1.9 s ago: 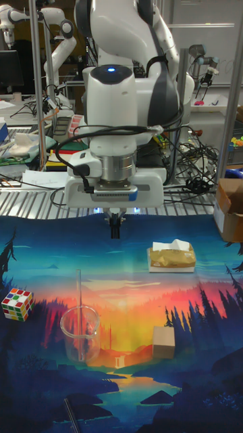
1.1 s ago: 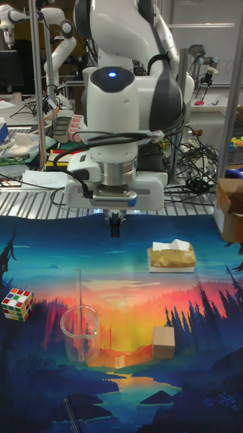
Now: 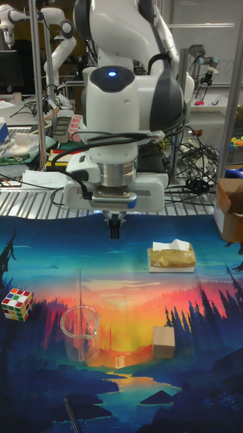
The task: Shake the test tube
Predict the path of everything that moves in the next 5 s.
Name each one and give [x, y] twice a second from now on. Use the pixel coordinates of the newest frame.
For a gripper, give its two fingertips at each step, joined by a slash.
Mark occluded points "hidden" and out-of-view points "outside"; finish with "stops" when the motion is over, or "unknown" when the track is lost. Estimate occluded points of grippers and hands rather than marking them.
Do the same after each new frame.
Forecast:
robot gripper: [113, 238]/[117, 238] [106, 243]/[111, 243] [100, 245]/[105, 245] [94, 247]/[99, 247] [88, 249]/[93, 249] [88, 249]/[93, 249] [88, 249]/[93, 249] [88, 249]/[93, 249] [88, 249]/[93, 249] [88, 249]/[93, 249] [84, 250]/[96, 250]

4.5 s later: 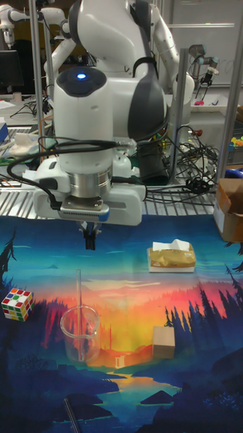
robot gripper: [88, 249]/[93, 249] [84, 250]/[96, 250] [81, 250]/[99, 251] [77, 251]/[102, 253] [74, 252]/[105, 254] [70, 253]/[108, 255] [67, 253]/[110, 256] [68, 260]/[111, 262] [68, 267]/[111, 269] [69, 272]/[112, 273] [69, 277]/[111, 277]

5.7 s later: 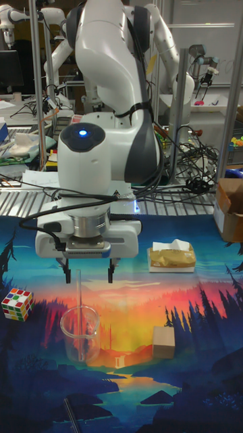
clear glass rod: [80, 315] [80, 315] [80, 315] [83, 315] stops
robot gripper: [68, 282]/[110, 282] [70, 283]/[108, 283] [72, 283]/[106, 283] [82, 283]/[96, 283] [84, 283]/[93, 283] [85, 283]/[91, 283] stops

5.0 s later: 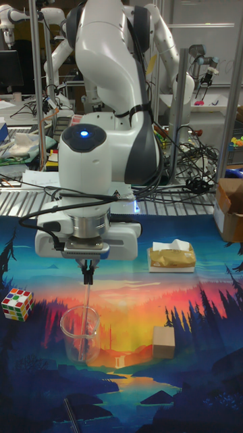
robot gripper: [85, 283]/[91, 284] [86, 283]/[91, 284] [87, 283]/[92, 284] [79, 283]/[99, 284] [71, 283]/[107, 284] [69, 282]/[111, 284] [70, 282]/[112, 283] [72, 281]/[113, 282] [72, 281]/[113, 282] [75, 282]/[109, 282] [81, 282]/[103, 282]

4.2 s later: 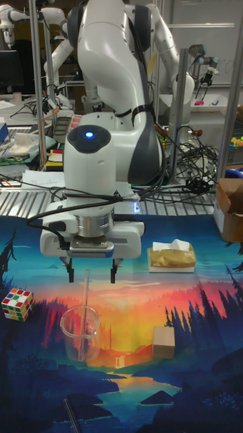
clear glass rod: [84, 315] [86, 316] [89, 317] [90, 317] [89, 312] [88, 307] [87, 303] [87, 292] [87, 281] [88, 275] [93, 269]
clear glass beaker: [81, 334] [83, 335] [85, 336] [87, 337] stops
robot gripper: [71, 282]/[113, 282] [77, 282]/[107, 282] [84, 282]/[101, 282] [88, 282]/[96, 282] [87, 277]/[95, 278] [86, 272]/[94, 273] [85, 269]/[93, 269] [86, 258]/[94, 259] [86, 247]/[95, 248] [88, 241]/[97, 242] [93, 235]/[102, 236]

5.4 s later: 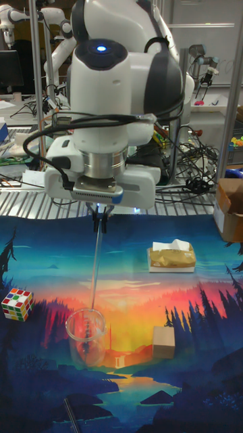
clear glass rod: [96, 265] [96, 265] [96, 265] [96, 264] [98, 261] [99, 259] [100, 262] [101, 265] [99, 268] [96, 271] [94, 274]
robot gripper: [96, 232]/[104, 232] [95, 231]/[104, 232] [95, 231]/[104, 232] [95, 230]/[104, 231] [98, 227]/[107, 228] [100, 226]/[108, 227] [100, 229]/[109, 230] [101, 232]/[110, 233] [98, 234]/[107, 235] [95, 238]/[104, 239] [93, 240]/[102, 240]

